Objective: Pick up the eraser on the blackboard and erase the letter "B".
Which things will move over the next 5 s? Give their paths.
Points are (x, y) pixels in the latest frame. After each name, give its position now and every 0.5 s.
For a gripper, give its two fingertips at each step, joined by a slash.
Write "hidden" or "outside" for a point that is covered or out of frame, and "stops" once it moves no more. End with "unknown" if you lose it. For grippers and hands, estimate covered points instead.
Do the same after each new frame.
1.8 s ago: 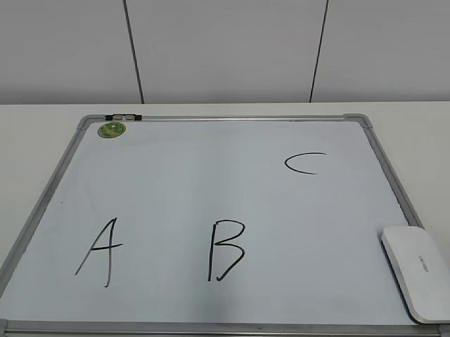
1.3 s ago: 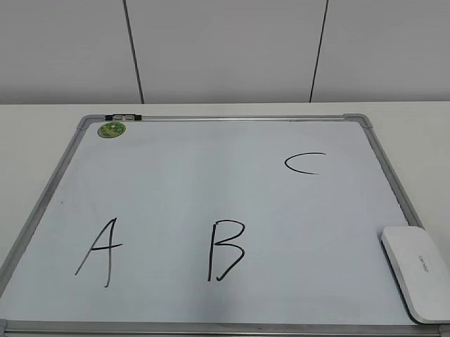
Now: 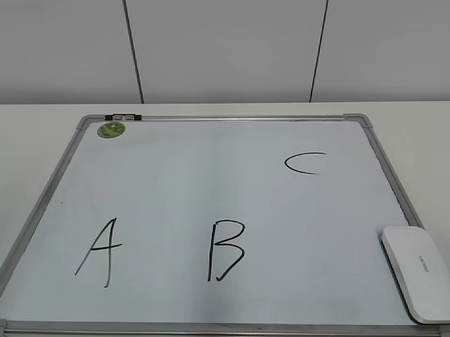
left gripper: outside outside outside outside (44, 188)/(18, 187) (41, 197)/(20, 197) (41, 193)/(23, 193) (42, 191)/(24, 191) (44, 192)/(26, 193) (47, 198)/(29, 200) (47, 201)/(32, 201)

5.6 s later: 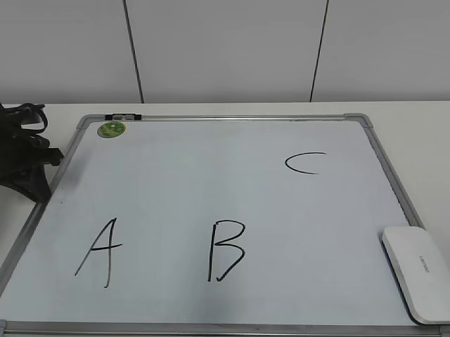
right gripper: outside outside outside outside outside (430, 279)/(449, 279) (419, 266)/(449, 266) (410, 257)/(449, 259) (406, 274)/(449, 274) (403, 273)/(449, 272) (399, 272)/(449, 269)

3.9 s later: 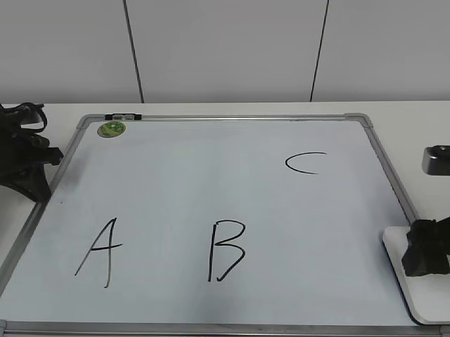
white board eraser: (420, 273) (420, 270) (420, 267) (420, 264) (413, 218) (338, 182) (284, 219) (261, 221) (257, 220) (224, 243) (186, 267)
right gripper: (406, 275)/(449, 275) (403, 273)/(449, 272) (400, 272)/(449, 269) (397, 271)/(449, 267) (389, 224)/(449, 222) (314, 190)/(366, 177) (266, 230)/(311, 207) (246, 233)/(286, 209) (243, 234)/(281, 209) (209, 260)/(248, 230) (170, 288)/(210, 253)

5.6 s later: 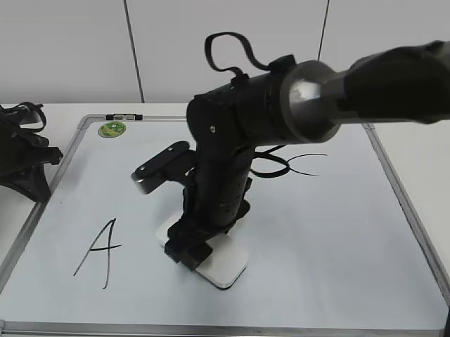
white board eraser: (202, 249) (252, 191) (297, 140) (383, 140) (405, 163) (400, 184) (395, 194) (392, 200) stops
left gripper: (46, 201)/(38, 201) (46, 201)/(38, 201) (46, 201)/(38, 201) (46, 201)/(38, 201) (47, 201)/(38, 201) (47, 201)/(39, 201) (47, 201)/(39, 201) (48, 201)/(39, 201) (52, 191)/(39, 193) (53, 112)/(23, 117) (27, 44)/(4, 50)
right gripper: (188, 267)/(226, 235) (239, 205)/(274, 177) (281, 149)/(321, 126) (362, 145)/(409, 133) (382, 167)/(433, 163) (378, 187)/(428, 185) (373, 195)/(421, 195) (370, 184)/(417, 186) (372, 142)/(418, 145) (391, 108)/(440, 110) (433, 52)/(449, 53)

